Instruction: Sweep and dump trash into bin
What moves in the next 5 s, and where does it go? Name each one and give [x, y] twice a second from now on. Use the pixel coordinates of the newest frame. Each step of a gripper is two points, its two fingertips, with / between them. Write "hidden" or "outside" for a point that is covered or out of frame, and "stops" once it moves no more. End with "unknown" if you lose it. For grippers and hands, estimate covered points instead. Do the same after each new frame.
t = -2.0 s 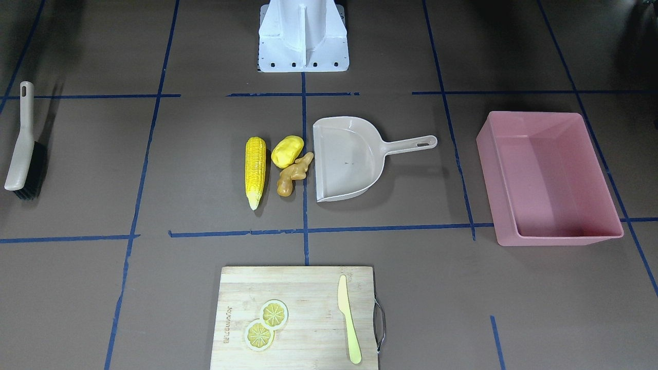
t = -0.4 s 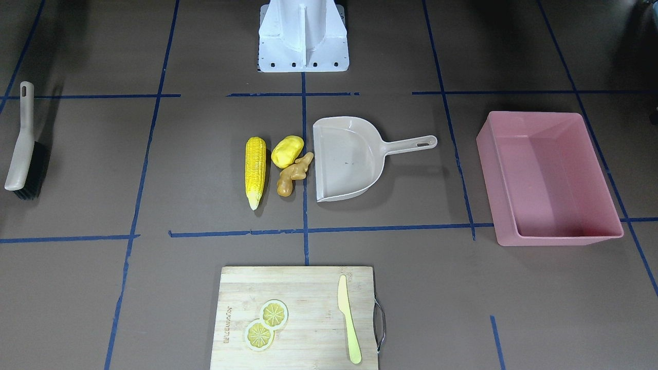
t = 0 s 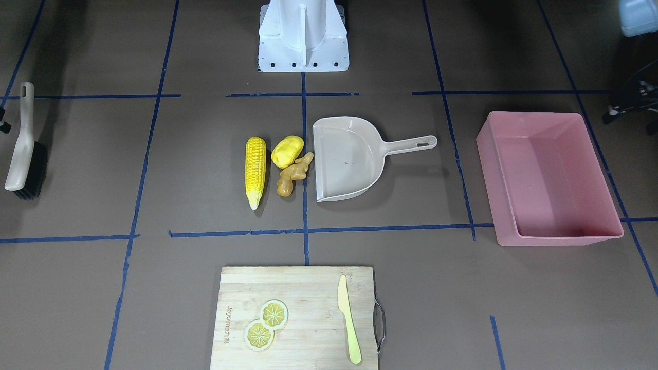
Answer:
white hand brush with black bristles: [26, 149] [26, 149] [27, 149] [31, 148] [38, 147] [83, 149] [128, 151] [144, 154] [156, 155] [167, 153] [186, 151]
robot's left gripper: [647, 131]/[607, 122] [566, 147]/[529, 129] [522, 155]/[486, 133] [480, 159]/[447, 135] [428, 160]/[405, 131] [418, 166]/[408, 134] [416, 163]/[407, 132] [410, 161]/[402, 133] [405, 162]/[399, 142] [407, 163]/[404, 153] [405, 162]/[402, 152]
robot's right gripper: [14, 136]/outside [40, 120]/[8, 121] [54, 115]/[22, 117] [50, 112]/[29, 113] [56, 110]/[46, 111] [100, 110]/[90, 112] [143, 112]/[133, 114] [159, 117]/[149, 119] [169, 115]/[159, 117] [178, 113]/[169, 115] [193, 109]/[184, 112]

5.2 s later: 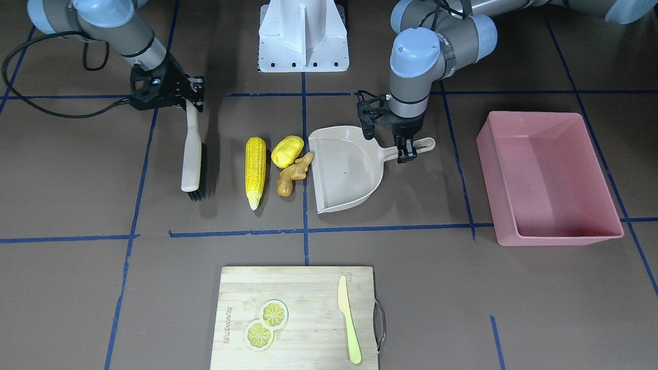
white hand brush with black bristles: [193, 150] [219, 147] [245, 144] [268, 141] [273, 140] [272, 138] [235, 134] [182, 131] [143, 132] [120, 139] [98, 144]
white dustpan: [354, 165] [346, 165] [338, 164] [328, 164] [317, 167] [312, 169] [317, 171] [325, 173] [378, 176] [490, 177] [574, 177]
yellow corn cob: [255, 172] [266, 173] [276, 175] [287, 176] [290, 176] [291, 176] [298, 176] [306, 179] [360, 179] [473, 176] [556, 174]
yellow lemon-like lump: [288, 151] [299, 152] [311, 153] [320, 154] [318, 154] [314, 155] [318, 157] [327, 157] [381, 156] [492, 155] [576, 156]
brown ginger root: [294, 174] [303, 180] [312, 185] [319, 188] [315, 186] [313, 187] [321, 189] [332, 191] [390, 194] [508, 197] [598, 196]
robot's left gripper: [402, 162]/[399, 152] [396, 161]/[394, 150] [389, 159]/[387, 149] [376, 161]/[374, 151] [363, 163]/[361, 153] [357, 166]/[354, 156] [352, 167]/[348, 157] [354, 164]/[349, 154] [411, 170]/[405, 158] [534, 165]/[524, 153] [645, 158]/[632, 147]
robot's right gripper: [203, 108]/[194, 110] [231, 96]/[222, 97] [256, 98]/[246, 99] [275, 98]/[266, 99] [281, 96]/[272, 97] [280, 89]/[271, 90] [265, 86]/[255, 87] [220, 78]/[209, 78] [165, 85]/[154, 84] [147, 92]/[136, 91] [131, 97]/[120, 96]

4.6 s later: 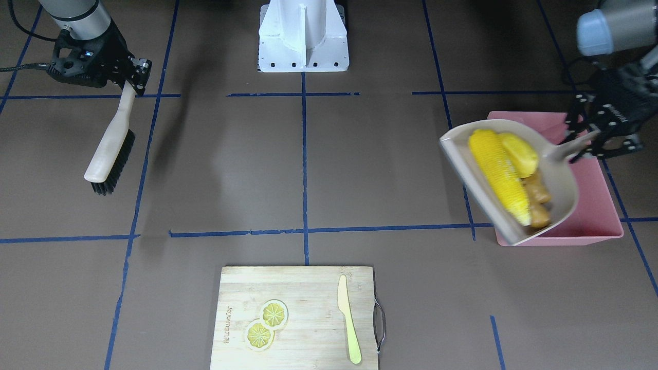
white hand brush with black bristles: [114, 141] [93, 145] [89, 148] [87, 151] [93, 152] [100, 153] [110, 154] [119, 154] [121, 154] [112, 152] [104, 150]
white dustpan: [517, 178] [592, 177] [624, 182] [652, 189] [627, 192] [584, 191] [500, 178] [415, 165] [367, 159] stops
yellow corn cob: [500, 176] [574, 174] [564, 166] [543, 158] [532, 151] [525, 145] stops
yellow lemon-like lump: [518, 154] [594, 157] [596, 161] [587, 165] [572, 164] [560, 162] stops
brown ginger root: [537, 198] [617, 196] [598, 200] [564, 205] [542, 210] [526, 213] stops
robot's left gripper: [567, 163]/[556, 150] outside/[650, 149] outside outside outside outside/[656, 173] [503, 182]/[500, 169] [429, 159]/[426, 148] [409, 158]/[407, 147] [439, 180]/[430, 152] [546, 193]/[519, 160]
robot's right gripper: [145, 93]/[134, 92] [125, 99]/[114, 98] [118, 105]/[106, 104] [117, 108]/[106, 107] [122, 109]/[110, 107] [130, 109]/[119, 107] [145, 109]/[134, 108] [148, 109]/[137, 108] [148, 109]/[137, 109] [135, 108]/[125, 108] [112, 104]/[102, 105]

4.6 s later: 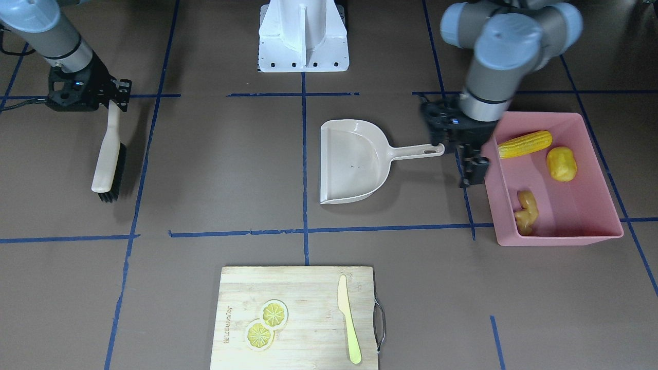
white hand brush with black bristles: [110, 152] [102, 149] [95, 146] stops
robot's left gripper: [461, 186]/[449, 154] [558, 194]/[530, 161] [573, 195]/[542, 162] [582, 195]/[549, 163] outside/[620, 157] outside outside outside outside outside outside
robot's right gripper: [130, 109]/[120, 109] [109, 104]/[99, 105] [108, 106]/[97, 107] [106, 106]/[82, 107] [48, 109]/[14, 109] outside outside outside outside stops

